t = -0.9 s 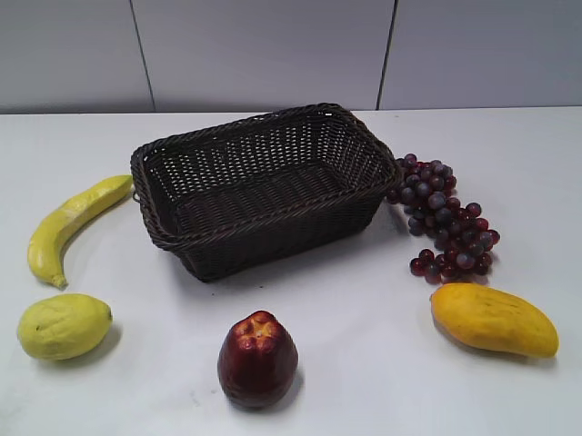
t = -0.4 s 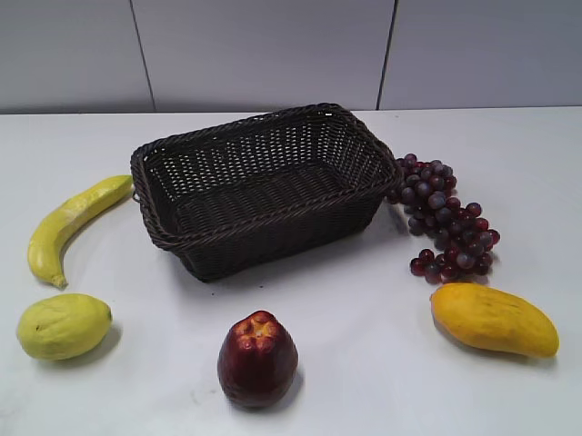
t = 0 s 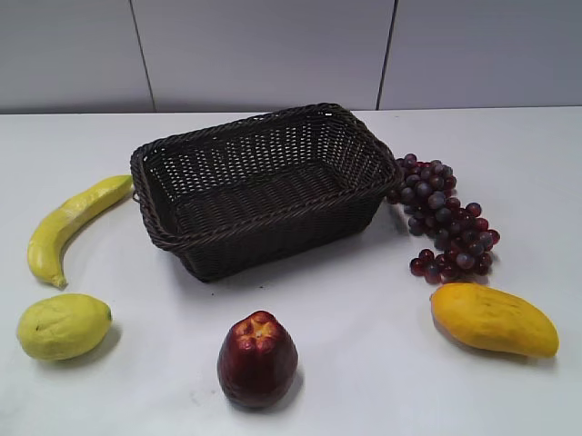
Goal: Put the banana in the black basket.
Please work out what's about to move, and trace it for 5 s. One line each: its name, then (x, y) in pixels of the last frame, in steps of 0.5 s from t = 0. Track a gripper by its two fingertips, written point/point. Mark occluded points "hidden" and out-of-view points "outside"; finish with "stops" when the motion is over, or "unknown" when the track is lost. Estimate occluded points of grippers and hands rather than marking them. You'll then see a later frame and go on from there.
yellow banana: (70, 223) (70, 223) (70, 223) (70, 223) (70, 223) (70, 223) (68, 143) (66, 61) (190, 109) (240, 166) (239, 193)
robot's left gripper: outside outside outside outside (18, 201)/(69, 217) (45, 222)/(84, 235) (48, 214)/(69, 222) (45, 58)/(70, 69) (204, 79)/(222, 97) (223, 152)/(241, 177) (190, 108)/(225, 146)

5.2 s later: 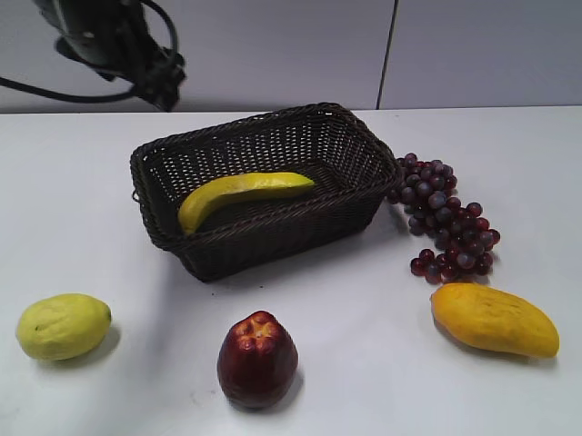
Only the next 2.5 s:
robot's left gripper: (116, 69)/(161, 105) outside outside outside stops

